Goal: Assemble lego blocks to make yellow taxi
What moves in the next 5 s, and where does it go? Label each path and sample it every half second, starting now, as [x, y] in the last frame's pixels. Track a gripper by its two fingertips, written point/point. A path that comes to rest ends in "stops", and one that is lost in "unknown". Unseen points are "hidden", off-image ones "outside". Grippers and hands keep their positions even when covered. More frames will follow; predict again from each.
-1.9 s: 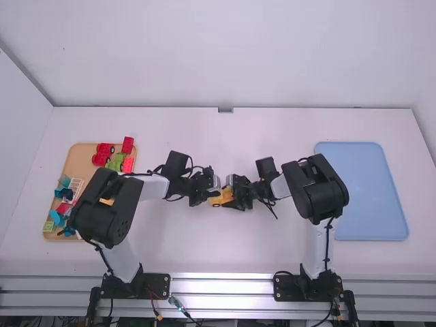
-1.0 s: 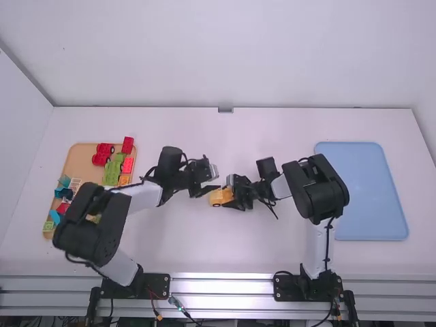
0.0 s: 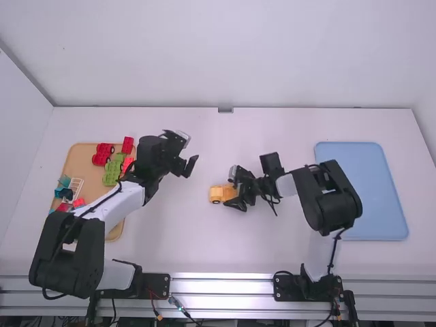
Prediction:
robot's left gripper: [175, 142]/[198, 157] [142, 151]/[170, 154] [85, 171]/[108, 151] [90, 188]/[111, 167] [94, 199]/[115, 180] [101, 204]/[113, 191] [102, 207]/[114, 196] [100, 213]/[110, 202] [106, 212]/[114, 203] [105, 209]/[111, 203] [101, 200]/[107, 194]
robot's right gripper: [224, 204]/[228, 181] [232, 187]/[241, 162] [232, 177]/[242, 151] [231, 174]/[242, 148] [231, 174]/[242, 149] [231, 173]/[242, 148] [231, 174]/[242, 149] [231, 174]/[242, 148] stops

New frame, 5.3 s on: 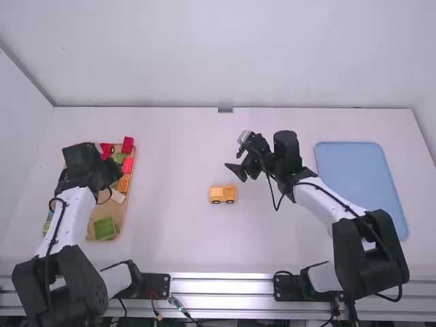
small yellow brick: hidden [182, 150] [210, 154] [215, 155] [216, 155] [216, 155] [217, 156] [238, 159] [254, 179] [256, 187] [257, 189]
robot's left gripper: [111, 172]/[118, 168] [188, 152]/[192, 157] [213, 155]/[213, 162] [217, 156]/[218, 163] [217, 157]/[218, 163] [217, 157]/[218, 163] [215, 149]/[219, 169] [205, 148]/[217, 162] [192, 136]/[211, 148] stops
robot's right gripper: [226, 164]/[241, 141] [226, 156]/[233, 131] [224, 165]/[224, 143] [213, 163]/[212, 150] [213, 160]/[212, 151] [214, 159]/[214, 152] [214, 158]/[214, 151] [232, 155]/[237, 153] [248, 174]/[255, 171] [251, 185]/[258, 188] [258, 183]/[262, 190]

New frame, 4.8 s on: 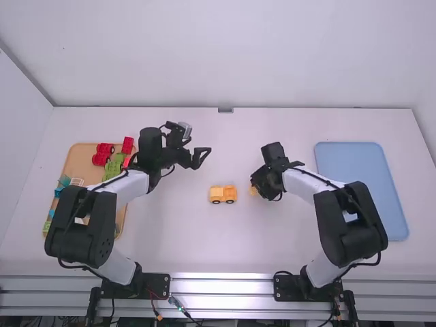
robot's left gripper: [191, 138]/[210, 149] [191, 138]/[210, 149] [191, 138]/[209, 148] [191, 138]/[209, 148] [191, 139]/[209, 148] [191, 139]/[209, 149] [191, 138]/[209, 148] [189, 139]/[208, 149] [208, 153]/[214, 179] [217, 164]/[218, 191] [218, 165]/[219, 191]
robot's right gripper: [253, 183]/[258, 189] [260, 182]/[262, 190] [257, 187]/[258, 194] [257, 189]/[258, 197] [258, 181]/[259, 207] [256, 166]/[263, 192] [254, 145]/[278, 148] [257, 134]/[279, 117] [261, 184]/[261, 156] [249, 195]/[249, 169] [256, 201]/[253, 177]

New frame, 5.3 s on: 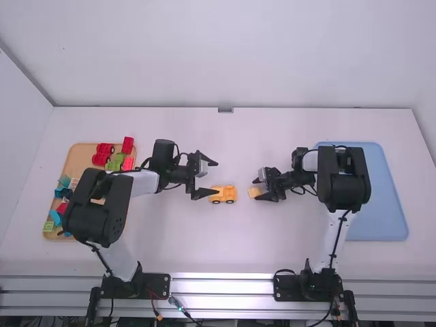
small yellow brick: [255, 192] [254, 189] [254, 187] [253, 183] [251, 181] [241, 177] [232, 187] [229, 192] [229, 195] stops
robot's left gripper: [218, 165]/[219, 191] [220, 167]/[220, 193] [226, 175]/[226, 200] [224, 181]/[226, 205] [225, 182]/[226, 205] [225, 183]/[226, 204] [225, 188]/[225, 204] [225, 190]/[225, 205] stops
robot's right gripper: [255, 198]/[253, 183] [255, 196]/[254, 188] [255, 196]/[254, 189] [254, 188]/[253, 181] [252, 186]/[251, 179] [242, 181]/[241, 174] [231, 191]/[231, 183] [230, 198]/[231, 190] [230, 199]/[231, 192] [229, 200]/[229, 192] [227, 206]/[227, 188]

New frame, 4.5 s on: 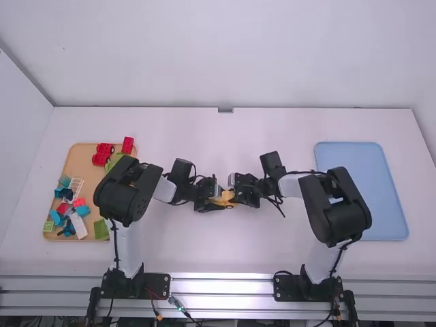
robot's left gripper: [225, 192]/[225, 208] [226, 193]/[225, 208] [226, 193]/[225, 208] [226, 193]/[225, 208] [226, 194]/[225, 209] [226, 194]/[225, 209] [226, 193]/[225, 208] [226, 190]/[226, 207] [225, 185]/[226, 209] [202, 170]/[209, 193] [135, 153]/[160, 165]
robot's right gripper: [229, 200]/[229, 192] [227, 206]/[227, 188] [231, 188]/[231, 188] [230, 194]/[230, 194] [226, 197]/[226, 197] [226, 198]/[226, 198] [226, 196]/[226, 196] [228, 184]/[236, 159] [231, 185]/[240, 162] [235, 180]/[246, 157] [234, 167]/[248, 146]

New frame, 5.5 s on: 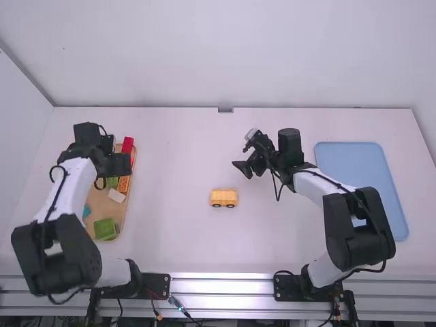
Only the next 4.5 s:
robot's left gripper: [101, 171]/[128, 168] [110, 181]/[126, 180] [114, 185]/[129, 184] [116, 186]/[127, 186] [117, 187]/[127, 186] [117, 185]/[127, 185] [118, 186]/[129, 186] [121, 186]/[128, 186] [122, 186]/[128, 185] [121, 182]/[126, 182]
robot's right gripper: [233, 162]/[248, 142] [233, 161]/[248, 142] [233, 161]/[248, 141] [233, 161]/[248, 142] [233, 161]/[248, 142] [233, 161]/[248, 142] [233, 161]/[248, 142] [233, 161]/[248, 142] [232, 160]/[248, 142] [231, 150]/[248, 134]

